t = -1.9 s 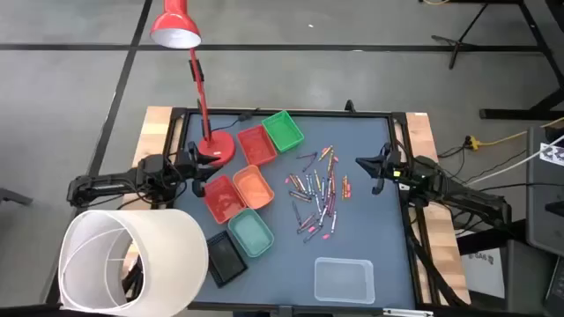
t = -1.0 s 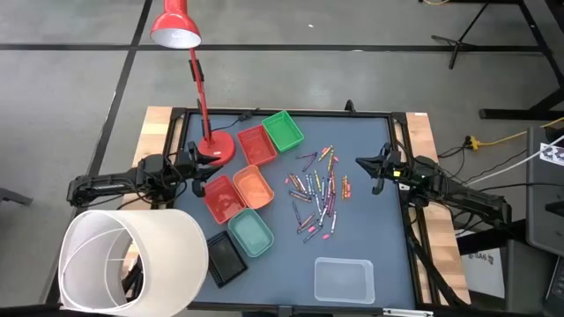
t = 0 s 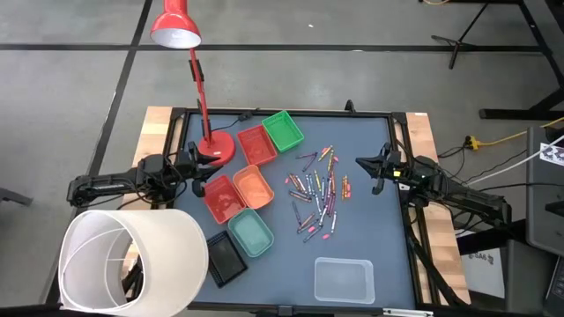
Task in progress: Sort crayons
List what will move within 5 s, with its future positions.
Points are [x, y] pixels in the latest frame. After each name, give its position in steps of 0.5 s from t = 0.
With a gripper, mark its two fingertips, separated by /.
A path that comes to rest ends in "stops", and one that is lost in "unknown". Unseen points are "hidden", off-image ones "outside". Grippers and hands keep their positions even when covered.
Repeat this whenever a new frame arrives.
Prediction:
robot's right gripper: [356, 160]/[356, 160] [358, 158]/[358, 156] [357, 155]/[359, 146] [336, 143]/[341, 136] [327, 139]/[331, 131] [328, 149]/[330, 141] [329, 153]/[330, 145] [330, 153]/[331, 148] [332, 152]/[332, 150] [332, 151]/[332, 150] [335, 149]/[335, 148]

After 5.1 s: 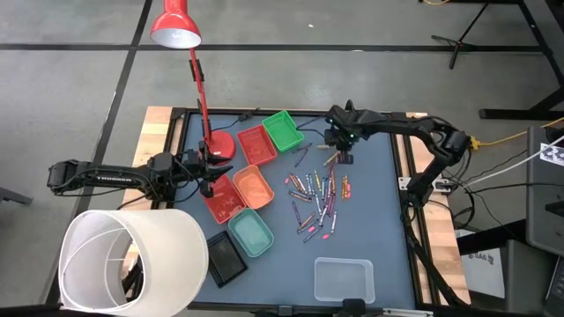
yellow crayon: [323, 146] [311, 129] [287, 128] [284, 138] stops
robot's left gripper: [233, 160]/[233, 167] [233, 160]/[233, 167] [233, 160]/[233, 167] [233, 161]/[233, 168] [235, 159]/[235, 166] [263, 159]/[264, 166] [297, 171]/[296, 178] [308, 182]/[307, 188] [299, 190]/[297, 197] [296, 192]/[295, 198] [293, 195]/[292, 201]
robot's right gripper: [338, 148]/[338, 147] [320, 132]/[321, 131] [295, 133]/[295, 132] [291, 134]/[293, 128] [312, 143]/[313, 137] [326, 153]/[326, 147] [327, 153]/[328, 148] [335, 153]/[335, 147] [337, 150]/[337, 144] [338, 157]/[338, 151] [340, 161]/[340, 155]

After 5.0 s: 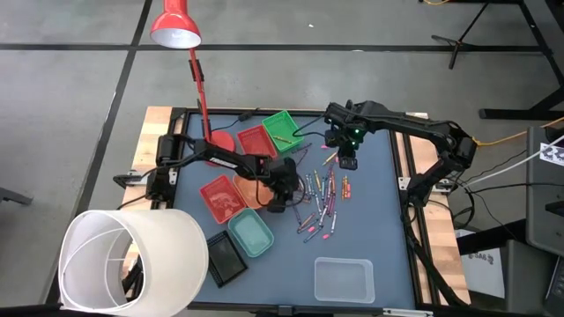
brown crayon: [300, 194] [300, 194] [300, 194] [299, 194] [298, 194] [298, 194] [297, 192] [296, 190] [294, 188] hidden [257, 185]
robot's left gripper: [293, 195]/[292, 201] [293, 195]/[291, 201] [295, 194]/[294, 200] [295, 200]/[293, 206] [291, 198]/[290, 204] [291, 196]/[290, 202] [291, 197]/[291, 198] [291, 197]/[291, 197] [289, 189]/[289, 189] [269, 185]/[269, 185] [247, 187]/[247, 187]

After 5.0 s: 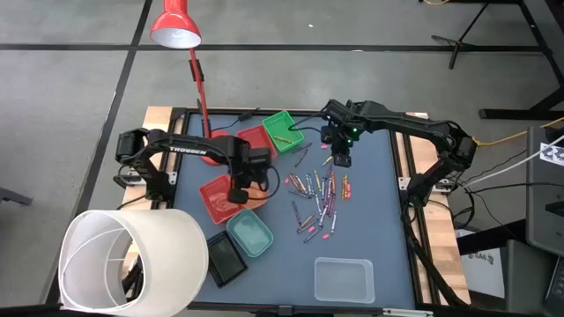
robot's left gripper: [247, 187]/[247, 187] [241, 183]/[241, 183] [242, 180]/[241, 183] [250, 179]/[250, 183] [253, 178]/[252, 183] [254, 178]/[253, 183] [254, 178]/[253, 183] [254, 178]/[253, 183] [254, 178]/[253, 183] [258, 178]/[257, 182] [263, 177]/[263, 181]
robot's right gripper: [332, 156]/[332, 150] [330, 155]/[330, 149] [332, 151]/[333, 145] [330, 148]/[330, 142] [329, 156]/[328, 151] [329, 163]/[328, 158] [327, 163]/[326, 157] [327, 165]/[325, 159] [328, 165]/[327, 160] [327, 163]/[327, 162] [328, 158]/[328, 157]

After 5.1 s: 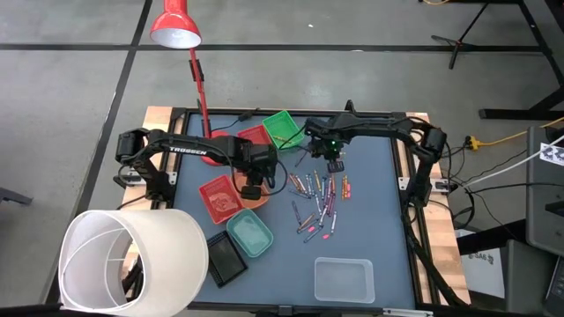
robot's left gripper: [264, 176]/[263, 181] [270, 175]/[270, 180] [275, 174]/[275, 178] [277, 173]/[276, 178] [287, 172]/[286, 177] [298, 177]/[297, 182] [297, 188]/[296, 192] [295, 190]/[294, 195] [294, 192]/[293, 196] [293, 194]/[293, 194] [293, 191]/[293, 192]
robot's right gripper: [327, 157]/[327, 156] [296, 137]/[296, 136] [284, 130]/[284, 128] [284, 132]/[284, 126] [297, 126]/[298, 119] [320, 131]/[321, 123] [334, 144]/[335, 137] [337, 146]/[337, 139] [341, 155]/[342, 148] [349, 171]/[351, 165] [350, 173]/[352, 168]

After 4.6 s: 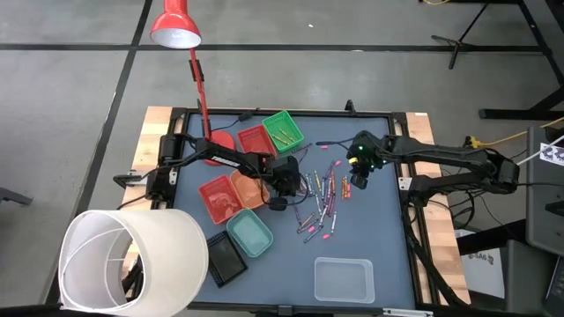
gray-wrapped crayon: [298, 193] [295, 185] hidden hidden hidden hidden hidden hidden hidden hidden [257, 144]
robot's left gripper: [293, 194]/[293, 194] [293, 189]/[293, 190] [287, 160]/[287, 160] [255, 137]/[255, 138] [248, 139]/[248, 140] [247, 138]/[249, 141] [256, 140]/[258, 143] [271, 146]/[273, 149] [291, 156]/[292, 160] [305, 164]/[305, 168] [307, 176]/[307, 179]

